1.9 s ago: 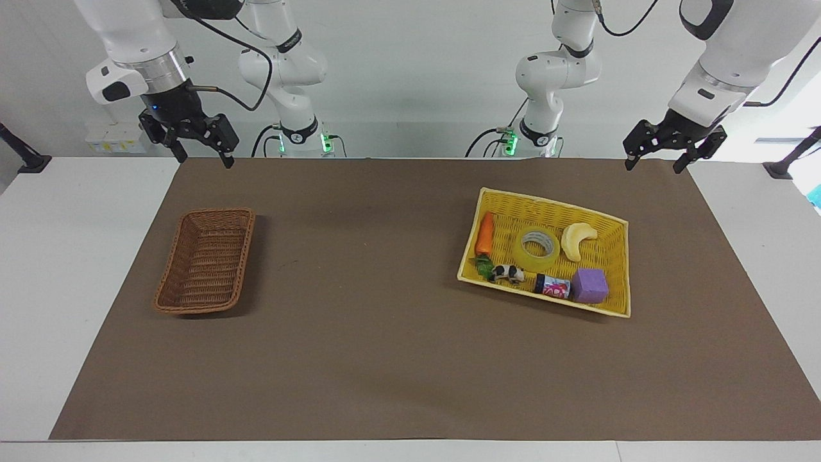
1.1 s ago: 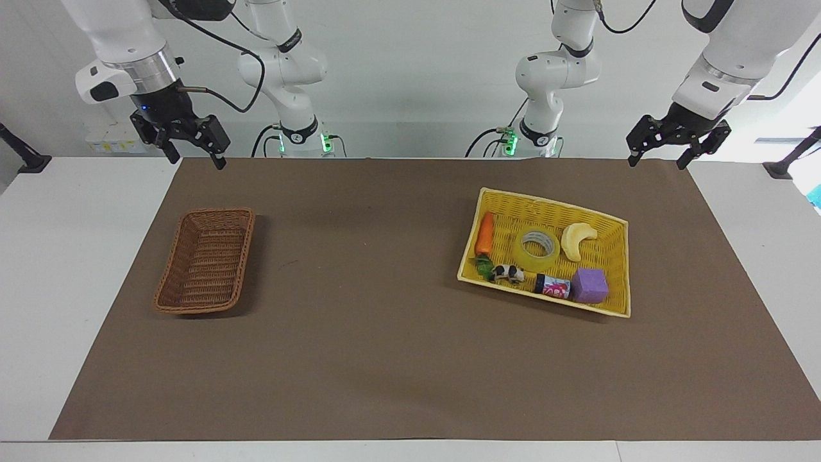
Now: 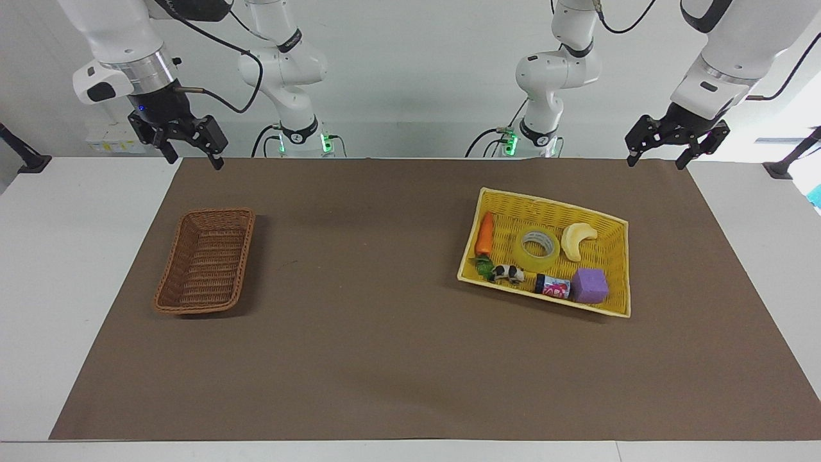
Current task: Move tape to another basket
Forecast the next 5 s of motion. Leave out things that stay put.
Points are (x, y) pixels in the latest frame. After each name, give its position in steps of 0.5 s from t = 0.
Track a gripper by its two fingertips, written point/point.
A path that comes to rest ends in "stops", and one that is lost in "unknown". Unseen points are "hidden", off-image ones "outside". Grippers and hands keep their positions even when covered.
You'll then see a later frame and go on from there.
yellow tape roll: (536, 249) (536, 249) (536, 249) (536, 249) (536, 249) (536, 249) (536, 249) (536, 249) (530, 249) (519, 241) (529, 234)
robot's left gripper: (633, 163)/(678, 166) (633, 163)/(678, 166) (619, 183)/(663, 186) (599, 220)/(638, 219) (580, 233)/(616, 232) (547, 252)/(578, 248) (541, 252)/(569, 249) (526, 248)/(558, 250) (518, 246)/(551, 251) (526, 243)/(535, 245) (539, 235)/(548, 236)

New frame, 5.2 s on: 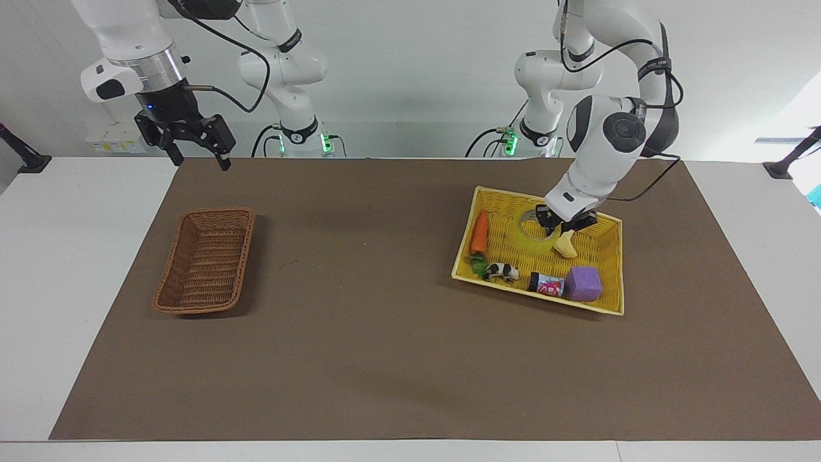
yellow tape roll: (535, 231) (525, 226) (479, 215) (403, 199) (372, 195) (358, 193) (351, 195) (346, 197) (340, 194) (283, 202) (227, 225)
robot's left gripper: (550, 234)/(558, 235) (541, 229)/(550, 229) (467, 218)/(475, 219) (412, 200)/(421, 202) (387, 205)/(395, 208) (372, 200)/(380, 204) (362, 199)/(370, 203) (354, 184)/(383, 200) (378, 173)/(413, 189) (451, 188)/(489, 195) (561, 196)/(603, 202)
robot's right gripper: (182, 163)/(226, 167) (190, 166)/(236, 169) (262, 209)/(304, 201) (311, 207)/(344, 194) (326, 206)/(358, 189) (329, 203)/(360, 186) (342, 198)/(358, 189) (343, 198)/(345, 197) (342, 198)/(342, 198) (284, 206)/(284, 206) (222, 228)/(222, 228)

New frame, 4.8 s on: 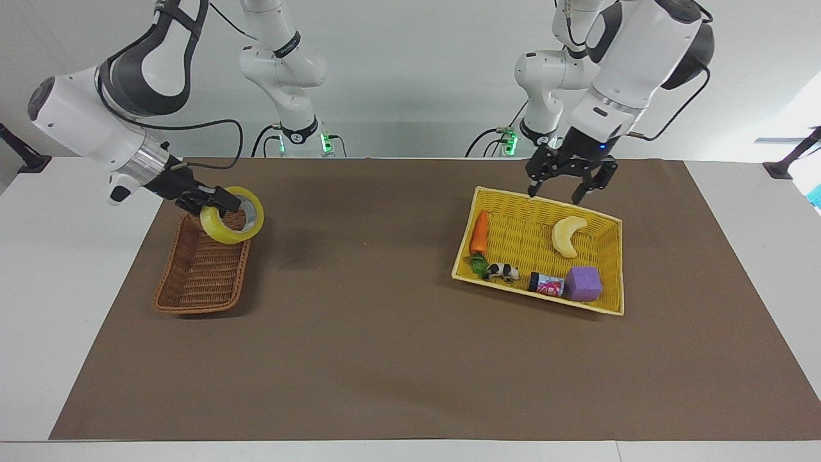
yellow tape roll: (232, 216) (213, 247) (212, 251) (213, 253) (212, 257) (212, 258) (210, 259) (198, 264) stops
robot's left gripper: (528, 195)/(569, 201) (625, 193)/(668, 197) (639, 187)/(682, 189) (635, 180)/(677, 182) (648, 171)/(692, 173) (654, 167)/(699, 167) stops
robot's right gripper: (235, 217)/(235, 217) (214, 248)/(214, 248) (212, 253)/(212, 253) (212, 254)/(220, 254) (199, 253)/(220, 251) (182, 257)/(206, 253) (157, 259)/(194, 255) (174, 248)/(216, 251) (192, 190)/(232, 198) (179, 138)/(216, 147) (186, 148)/(226, 155)

